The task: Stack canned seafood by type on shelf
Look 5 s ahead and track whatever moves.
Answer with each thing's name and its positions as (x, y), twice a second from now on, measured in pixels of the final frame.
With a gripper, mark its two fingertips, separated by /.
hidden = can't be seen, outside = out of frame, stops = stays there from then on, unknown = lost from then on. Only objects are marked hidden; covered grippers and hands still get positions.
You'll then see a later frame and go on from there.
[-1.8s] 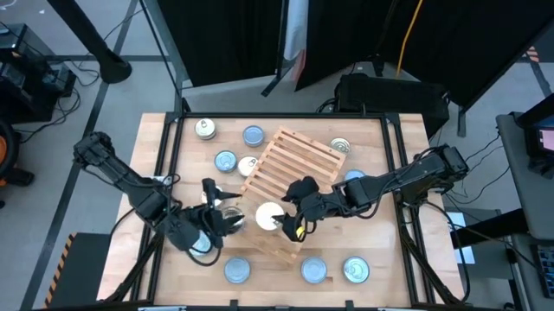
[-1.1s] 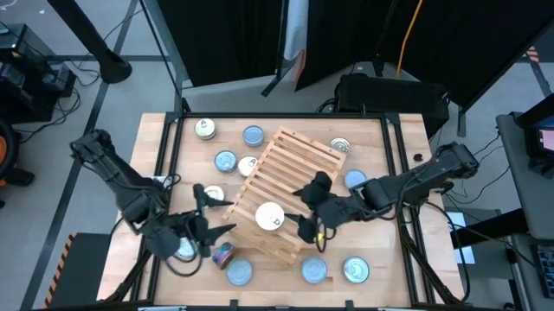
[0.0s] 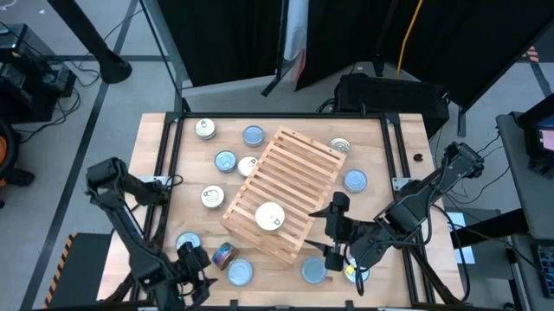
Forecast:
white-lidded can with colourful label: (225, 256) (225, 256) (228, 244) (228, 246) (227, 246) (227, 247) (224, 247) (222, 235) (246, 213) (265, 216) (270, 214)
robot's left gripper: (210, 264)/(216, 280) (209, 252)/(218, 264) (212, 247)/(221, 259) (216, 242)/(226, 253) (217, 241)/(230, 255) (222, 239)/(236, 253) (218, 247)/(224, 255) (221, 228)/(225, 241) (249, 207)/(247, 222) (269, 213)/(266, 224) (271, 206)/(270, 216)
robot's right gripper: (305, 239)/(308, 215) (298, 227)/(303, 204) (298, 226)/(303, 202) (297, 226)/(303, 203) (299, 228)/(304, 205) (300, 231)/(305, 208) (300, 231)/(305, 208) (301, 231)/(305, 207) (303, 229)/(306, 205) (323, 219)/(327, 197) (325, 222)/(329, 199)

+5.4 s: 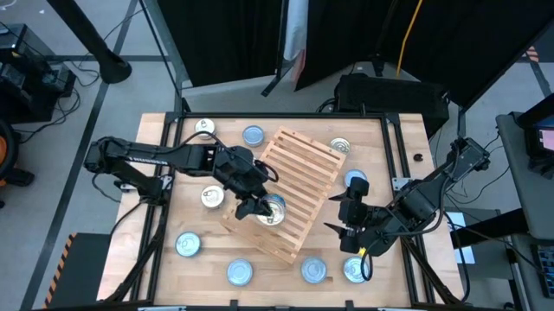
robot's left gripper: (272, 200)/(270, 214) (266, 194)/(266, 208) (232, 169)/(237, 186) (208, 168)/(220, 179) (197, 178)/(210, 185) (200, 198)/(206, 202) (203, 203)/(206, 205) (203, 200)/(207, 203) (204, 202)/(207, 205) (203, 208)/(207, 211) (201, 211)/(204, 213)

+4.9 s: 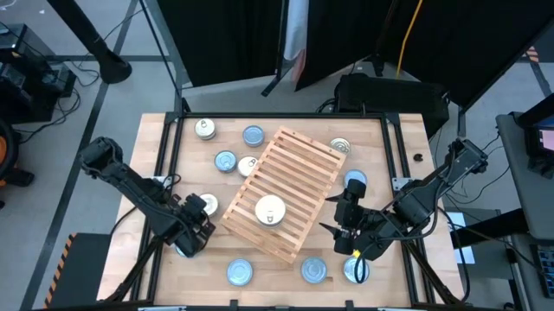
white-lidded can with blue label: (207, 206) (204, 208) (201, 211) (198, 213) (199, 213) (199, 212) (199, 212) (200, 213) hidden hidden hidden
robot's left gripper: (201, 210)/(204, 212) (199, 212)/(203, 215) (200, 214)/(204, 217) (199, 223)/(202, 226) (198, 224)/(200, 228) (195, 208)/(198, 225) (201, 201)/(200, 220) stops
robot's right gripper: (320, 222)/(325, 200) (320, 222)/(325, 200) (320, 222)/(325, 200) (320, 222)/(325, 200) (320, 222)/(325, 200) (320, 223)/(325, 200) (321, 225)/(326, 202) (325, 233)/(329, 210) stops

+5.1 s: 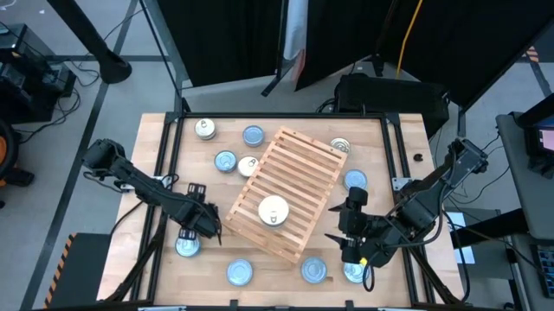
white-lidded can with blue label: hidden hidden (215, 222) (239, 218) (263, 214) (273, 209) stops
robot's left gripper: (198, 202)/(195, 217) (189, 200)/(188, 210) (213, 213)/(210, 227) (241, 217)/(233, 231) (263, 206)/(256, 217) (276, 205)/(270, 213) (281, 190)/(275, 204) (278, 188)/(272, 206) (257, 184)/(252, 208) (231, 216)/(232, 243) (228, 215)/(232, 239)
robot's right gripper: (325, 233)/(329, 211) (325, 233)/(329, 210) (316, 243)/(316, 218) (314, 241)/(314, 216) (314, 237)/(316, 212) (319, 233)/(320, 209) (319, 233)/(320, 209) (319, 233)/(320, 209) (337, 221)/(341, 200) (359, 200)/(361, 197) (362, 192)/(362, 192)

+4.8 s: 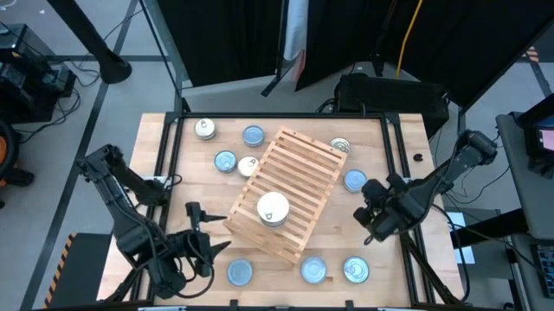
light blue can: (355, 181) (355, 181) (355, 181) (355, 181) (356, 181) (360, 181) (365, 181) (369, 181) hidden (374, 179) (376, 179)
robot's right gripper: (365, 193)/(365, 193) (361, 190)/(361, 190) (363, 188)/(363, 188) (362, 187)/(362, 187) (363, 192)/(363, 192) (364, 204)/(364, 204) (366, 185)/(369, 184) (369, 183)/(382, 183) (360, 184)/(380, 185) (358, 186)/(378, 185) (364, 184)/(383, 184)

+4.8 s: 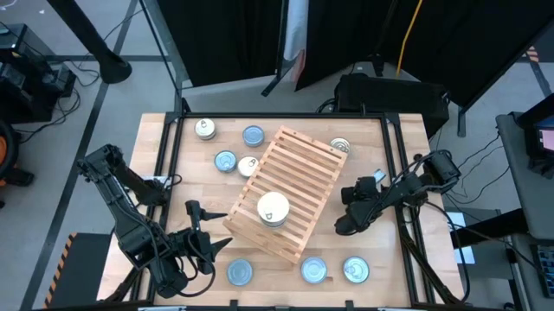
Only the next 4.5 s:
robot's right gripper: (363, 184)/(382, 184) (364, 184)/(382, 184) (371, 186)/(378, 186) (369, 191)/(372, 191) (357, 184)/(373, 185) (352, 182)/(374, 184) (356, 184)/(378, 186) (358, 179)/(379, 181) (360, 178)/(379, 180) (365, 180)/(374, 181)

